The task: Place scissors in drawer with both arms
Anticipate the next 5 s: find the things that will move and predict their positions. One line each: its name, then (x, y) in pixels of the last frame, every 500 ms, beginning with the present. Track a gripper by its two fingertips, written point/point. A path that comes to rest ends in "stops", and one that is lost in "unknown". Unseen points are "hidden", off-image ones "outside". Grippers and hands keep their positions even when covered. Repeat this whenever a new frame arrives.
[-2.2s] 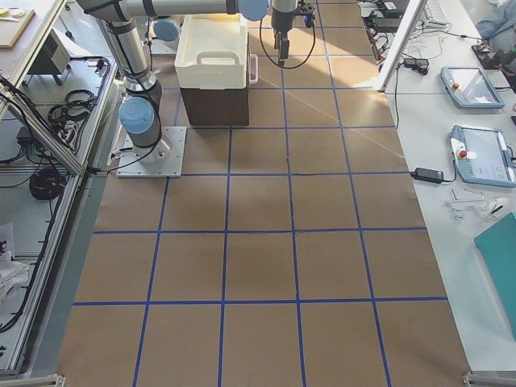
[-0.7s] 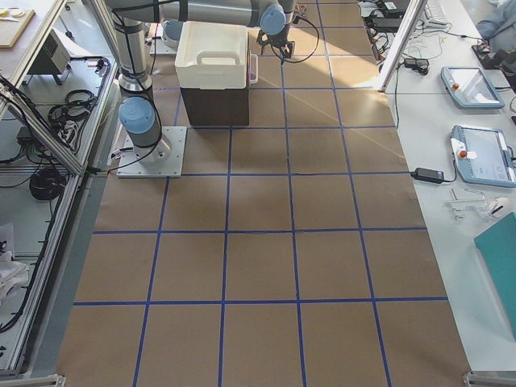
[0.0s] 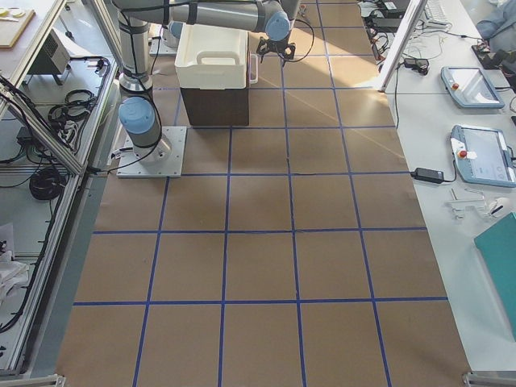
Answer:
wooden drawer with white handle: (231, 73) (231, 73) (231, 73) (231, 73) (231, 73) (231, 73) (231, 73) (232, 73) (236, 73) (240, 72) (245, 72)
robot's left gripper: outside outside/(287, 1) (304, 4)/(290, 7) (308, 8)/(294, 11) (310, 12)/(296, 14) (310, 13)/(298, 16) (310, 15)/(299, 17) (309, 15)/(300, 17) (307, 16)/(302, 17) (307, 13)/(303, 14) (309, 6)/(304, 7)
robot's right gripper: (262, 62)/(282, 66) (259, 68)/(277, 71) (258, 67)/(276, 71) (255, 67)/(273, 72) (253, 69)/(270, 74) (251, 71)/(268, 76) (252, 72)/(269, 77) (254, 74)/(272, 78) (258, 74)/(276, 77) (263, 73)/(281, 76) (269, 73)/(287, 75)

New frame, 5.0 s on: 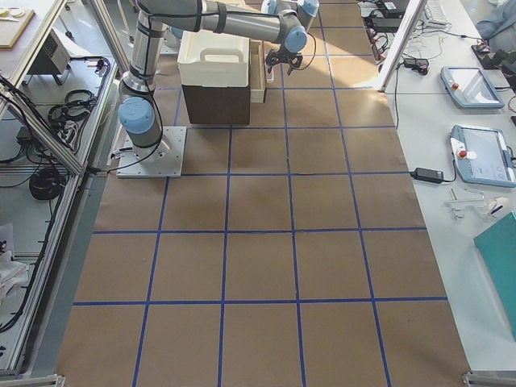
wooden drawer with white handle: (245, 72) (249, 72) (254, 73) (259, 73) (263, 73) stops
robot's left gripper: (309, 5)/(304, 6) outside outside outside outside outside outside outside outside outside (313, 2)/(308, 3)
robot's right gripper: (270, 73)/(287, 75) (273, 72)/(291, 74) (278, 74)/(297, 74) (284, 73)/(302, 74) (287, 74)/(305, 74) (289, 74)/(307, 74) (292, 74)/(310, 74) (293, 74)/(312, 74) (290, 73)/(308, 74) (290, 67)/(309, 69) (293, 59)/(315, 63)

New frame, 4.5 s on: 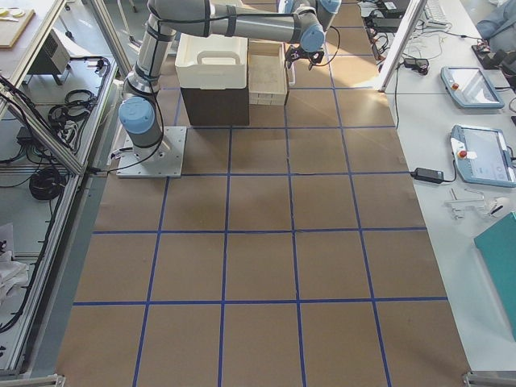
orange-handled scissors: hidden hidden hidden hidden hidden (275, 40) (272, 47) (269, 53) (268, 58) (268, 61) (268, 65)
robot's left gripper: outside (313, 1)/(308, 3) (311, 12)/(306, 13) (302, 25)/(296, 26) (289, 37)/(282, 38) (280, 46)/(274, 47) (274, 54)/(267, 54) (273, 57)/(266, 57) (272, 58)/(266, 58) (278, 54)/(262, 55) (286, 34)/(273, 39)
robot's right gripper: (290, 67)/(309, 69) (293, 59)/(315, 64) (280, 57)/(303, 68) (274, 55)/(291, 72) (280, 52)/(288, 68) (278, 41)/(280, 59) (275, 43)/(275, 60) (276, 41)/(276, 58) (279, 40)/(280, 56) stops

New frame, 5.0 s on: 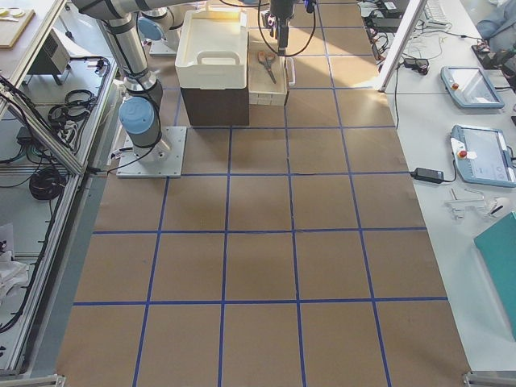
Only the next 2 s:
robot's left gripper: (286, 33)/(273, 38) (290, 8)/(284, 18) outside/(292, 1) outside outside

